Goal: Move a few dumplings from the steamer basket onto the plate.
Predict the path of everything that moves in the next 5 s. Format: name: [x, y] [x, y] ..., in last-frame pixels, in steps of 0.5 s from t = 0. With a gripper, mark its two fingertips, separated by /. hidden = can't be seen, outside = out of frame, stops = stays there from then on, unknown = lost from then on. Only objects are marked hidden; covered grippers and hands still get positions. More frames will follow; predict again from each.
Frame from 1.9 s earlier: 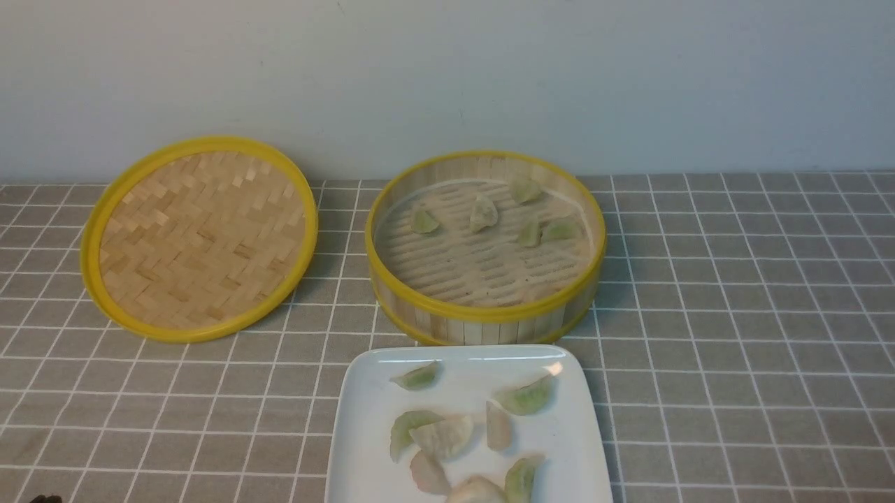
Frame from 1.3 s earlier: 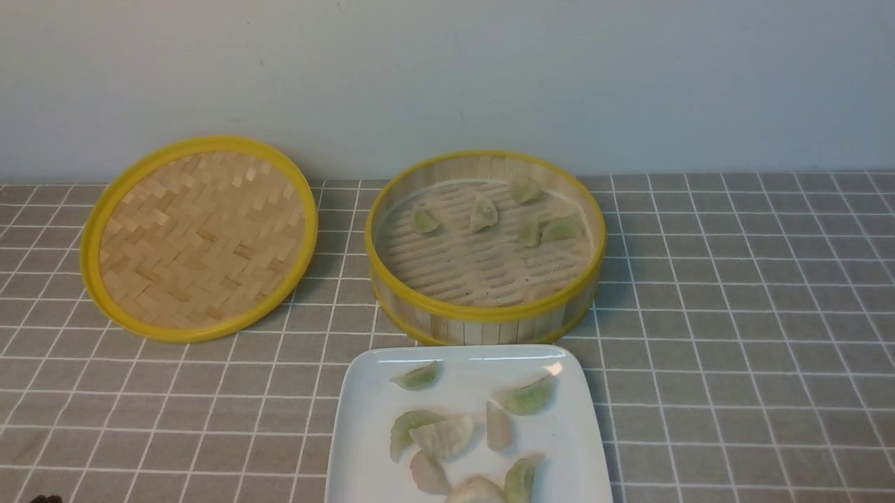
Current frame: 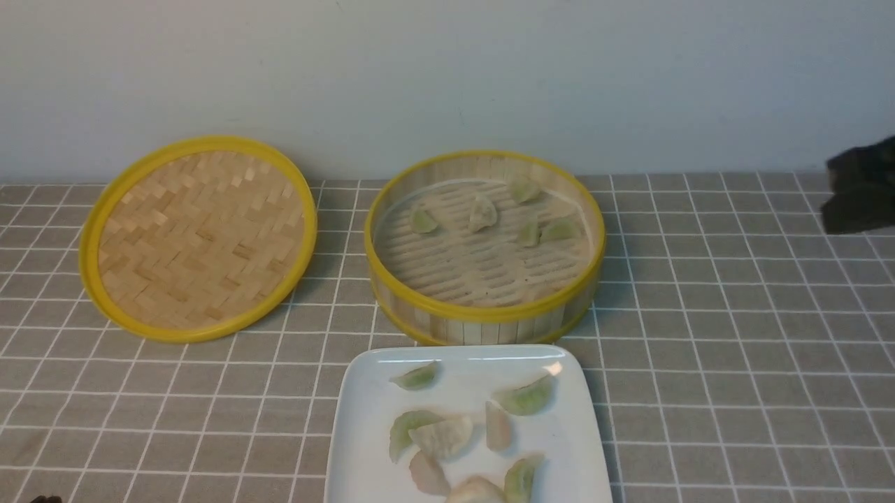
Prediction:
green dumpling: [561, 229] [561, 229] [561, 229] [561, 229] hidden hidden [566, 244] [570, 247] [573, 250] [569, 217] [519, 303]
green dumpling: [529, 233] [529, 233] [529, 233] [529, 233] hidden hidden [529, 233] hidden hidden [548, 231] hidden
robot's right gripper: [831, 216]/[831, 216] [619, 178]/[619, 178] [565, 205]/[568, 204] [537, 204]/[564, 184] [548, 230]/[577, 205] [562, 261]/[582, 247] [573, 199]/[573, 199] [549, 237]/[577, 219] [555, 244]/[566, 238] [559, 194]/[572, 188] [496, 289]/[510, 282]

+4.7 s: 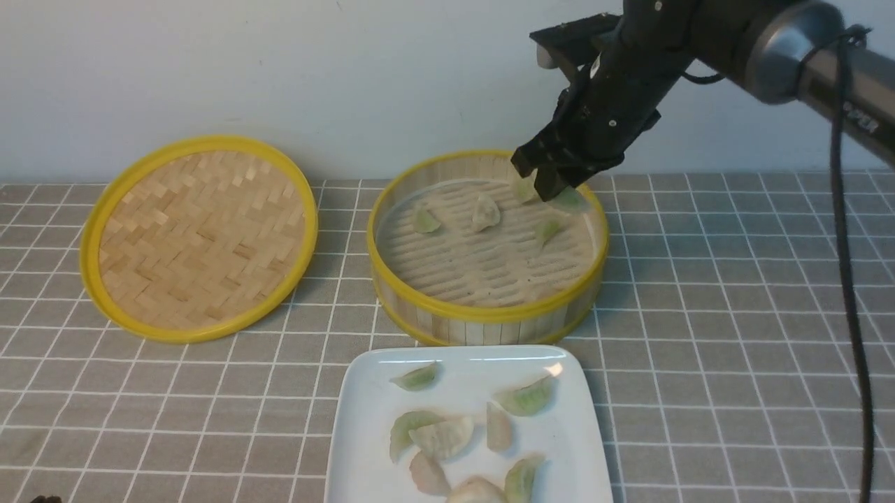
green dumpling: [566, 200] [488, 372] [467, 401] stops
green dumpling: [548, 231] hidden hidden [548, 228] [546, 222] [534, 195] [523, 168] [500, 217] [459, 380] [457, 446] [456, 472]
robot's right gripper: [546, 188]/[559, 184] [467, 360]/[480, 352] [447, 297]/[482, 271] [531, 200]/[568, 192] [524, 230]/[558, 223] [540, 223]/[555, 219] [533, 171]/[548, 167] [486, 126]/[502, 123] [443, 367]/[458, 357] [450, 429]/[475, 412] [475, 246]/[518, 215]

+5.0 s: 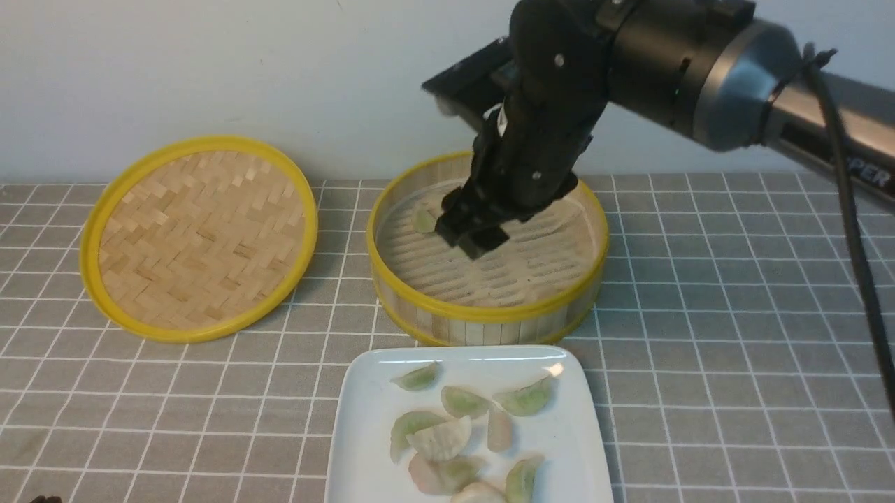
pink dumpling: hidden hidden hidden hidden [525, 279] [523, 339] [521, 398] [520, 422] stops
robot's right gripper: [475, 246]/[518, 215] [507, 270]/[550, 251] [518, 297]/[560, 278] [526, 303]/[555, 289] [513, 222]/[546, 211] [522, 422]/[553, 398] [518, 427]/[566, 392] [748, 161]/[748, 161] outside outside outside

